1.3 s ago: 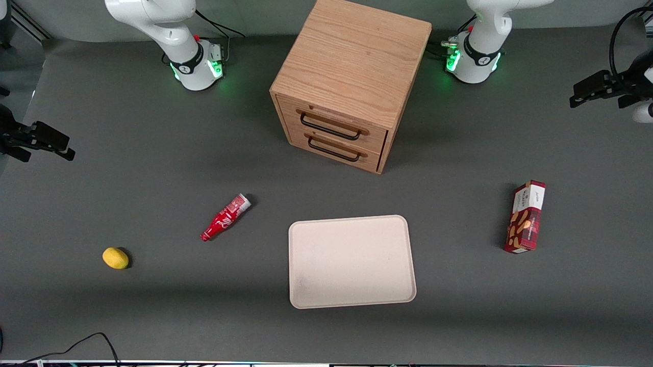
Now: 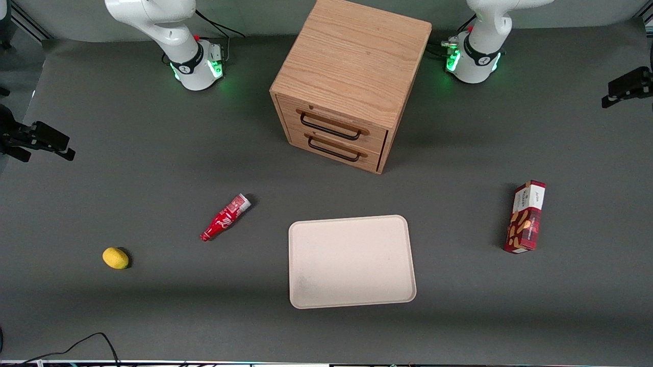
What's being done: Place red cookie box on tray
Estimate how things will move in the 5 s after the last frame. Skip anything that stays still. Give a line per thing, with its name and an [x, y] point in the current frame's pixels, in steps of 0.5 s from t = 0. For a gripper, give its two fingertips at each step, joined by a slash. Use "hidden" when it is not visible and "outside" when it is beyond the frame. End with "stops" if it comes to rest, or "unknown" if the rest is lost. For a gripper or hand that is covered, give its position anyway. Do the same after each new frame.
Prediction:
red cookie box: [525, 217] [525, 217] [525, 217] [525, 217] [538, 205] [551, 191] [545, 181] [466, 198] [422, 234] [409, 246] [405, 250]
gripper: [604, 104]/[652, 109] [574, 162]/[611, 175] [531, 193]/[561, 205] [516, 211]/[544, 222] [520, 217]/[527, 220] [543, 210]/[551, 213] [539, 179]/[548, 180] [451, 203]/[460, 202] [415, 240]/[422, 238] [402, 248]/[409, 247] [398, 250]/[412, 248]

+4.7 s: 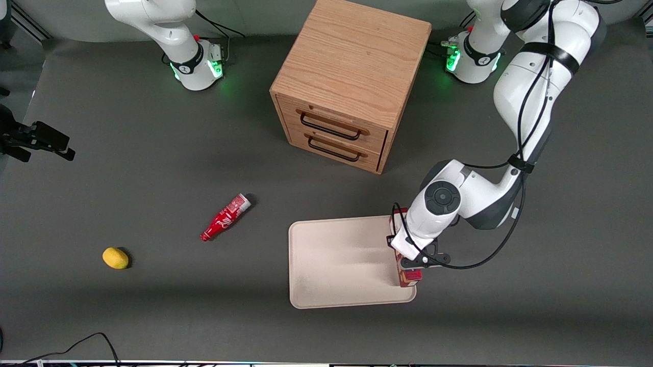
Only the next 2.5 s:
gripper: [401, 249]/[408, 248] [395, 252]/[418, 250] [412, 235]/[445, 227] [509, 180]/[551, 174] [592, 111]/[639, 112] [576, 101]/[619, 103]

